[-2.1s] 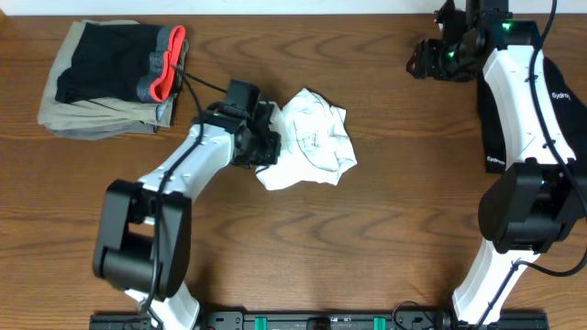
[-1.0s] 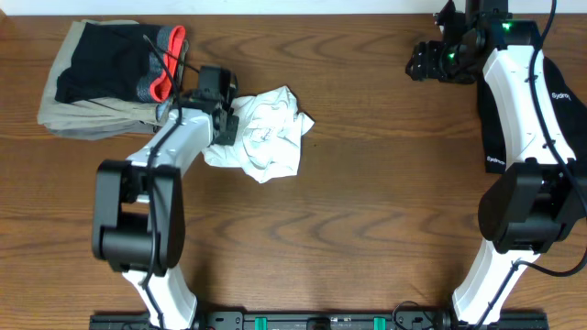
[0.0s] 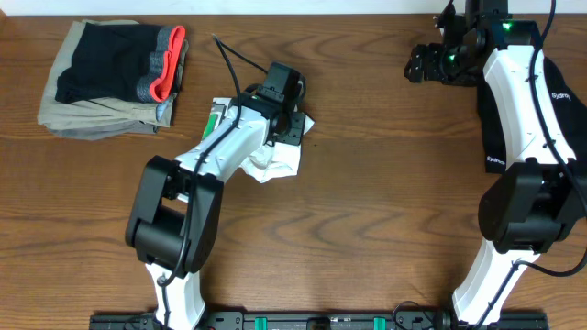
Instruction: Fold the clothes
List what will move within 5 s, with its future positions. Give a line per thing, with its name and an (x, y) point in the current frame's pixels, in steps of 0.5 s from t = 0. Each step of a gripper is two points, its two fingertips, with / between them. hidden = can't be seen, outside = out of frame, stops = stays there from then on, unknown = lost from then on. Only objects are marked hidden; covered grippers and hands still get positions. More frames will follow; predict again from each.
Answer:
white shirt with green print: (255, 134) (255, 134) (254, 136) (254, 135) (242, 125) (213, 100) (172, 82) (121, 69) (71, 56) (76, 53) (95, 54)
robot's left gripper: (285, 126)/(303, 131) (288, 132)/(313, 140) (275, 137)/(302, 148) (281, 139)/(297, 147) (278, 145)/(280, 146) (238, 91)/(240, 92) (160, 3)/(162, 5) outside (54, 15)/(57, 16) (99, 19)/(102, 21) (123, 21)/(166, 36)
robot's right gripper: (406, 72)/(442, 76) (409, 74)/(447, 78) (408, 74)/(447, 78) (408, 73)/(447, 76) (409, 73)/(447, 76) (409, 73)/(447, 76) (409, 71)/(447, 75) (410, 72)/(446, 75) (390, 77)/(425, 77) stops

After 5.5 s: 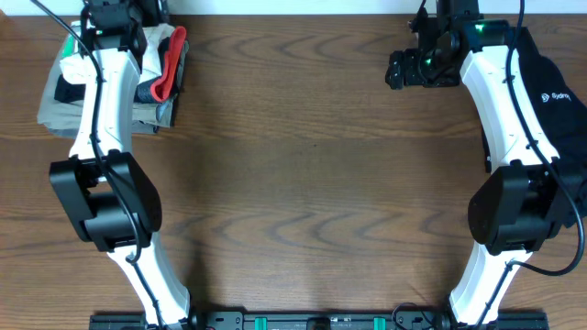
robot's left gripper: outside (85, 45)/(125, 33) (95, 55)/(133, 44) (79, 37)/(124, 26) (43, 26)/(99, 12) stops
robot's right gripper: (387, 78)/(424, 77) (387, 80)/(424, 79) (387, 79)/(424, 79) (385, 75)/(426, 74) (415, 34)/(470, 29) (451, 26)/(520, 17) (469, 31)/(542, 28) (446, 134)/(506, 132) (426, 176)/(478, 172) (420, 186)/(470, 181) (420, 186)/(470, 181)

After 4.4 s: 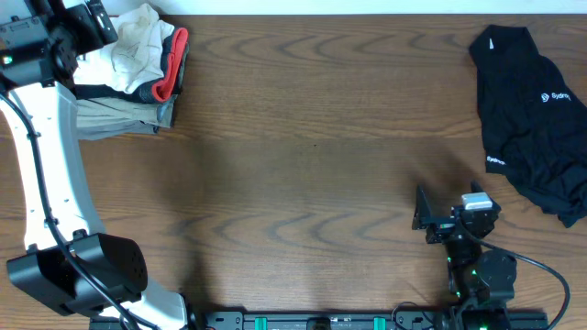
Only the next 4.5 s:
robot's left gripper: (45, 26)/(100, 12) (45, 26)/(100, 12) (45, 26)/(100, 12) (49, 59)/(105, 45) (96, 122)/(149, 113) (150, 178)/(200, 179) (160, 187)/(209, 190) (166, 185)/(215, 191) stops

